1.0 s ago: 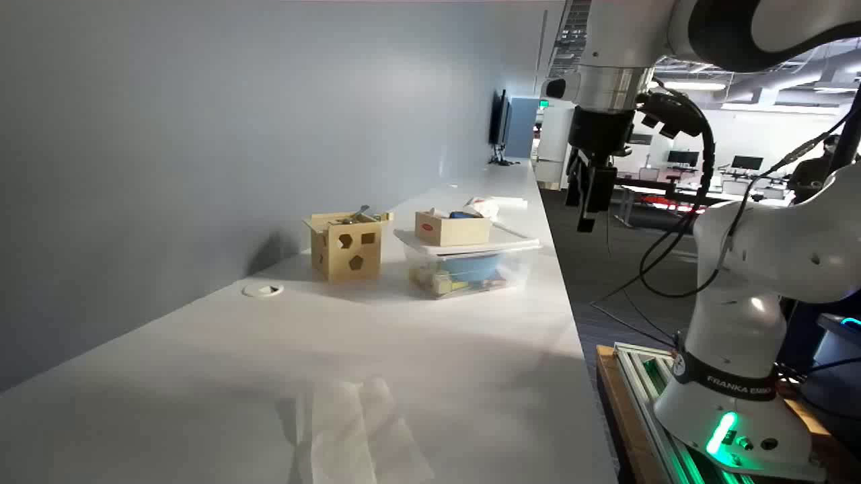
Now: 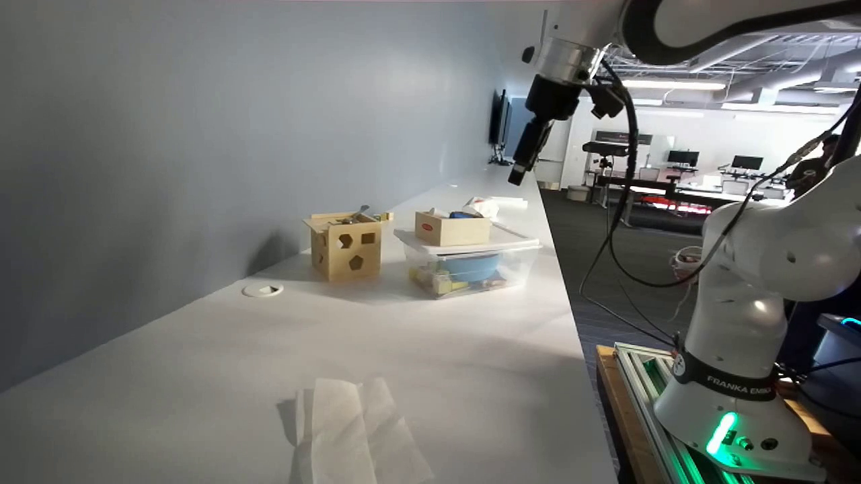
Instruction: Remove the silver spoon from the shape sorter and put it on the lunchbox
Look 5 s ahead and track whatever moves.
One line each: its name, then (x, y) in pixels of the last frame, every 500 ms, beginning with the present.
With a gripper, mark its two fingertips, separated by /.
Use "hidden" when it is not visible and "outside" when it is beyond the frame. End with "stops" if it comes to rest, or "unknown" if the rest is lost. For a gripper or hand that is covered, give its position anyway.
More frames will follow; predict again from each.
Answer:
gripper: (525, 170)/(514, 183) (483, 153)/(459, 153) (484, 152)/(459, 153) (460, 149)/(429, 143) (428, 166)/(396, 162) (392, 178)/(360, 175) (391, 177)/(359, 174) (383, 184)/(350, 180) (370, 201)/(339, 196) (366, 210)/(336, 206) (364, 213)/(338, 210)

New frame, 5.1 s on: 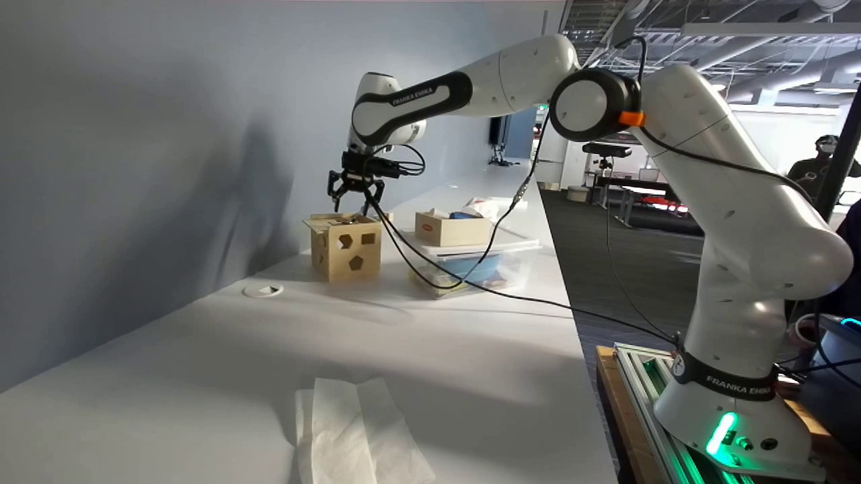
silver spoon: (352, 216) (352, 216) (350, 214) (379, 181) (409, 155) (440, 167) (472, 179) (495, 193) (488, 216) (485, 228) (482, 239)
gripper: (364, 213)/(338, 210) (359, 218)/(342, 215) (351, 210)/(347, 209) (366, 160)/(363, 159) (412, 155)/(409, 154) (439, 166)/(436, 166) (473, 181)/(470, 181) (498, 195)/(495, 194) (489, 216)/(486, 215) (485, 225)/(472, 222) (494, 184)/(467, 171)

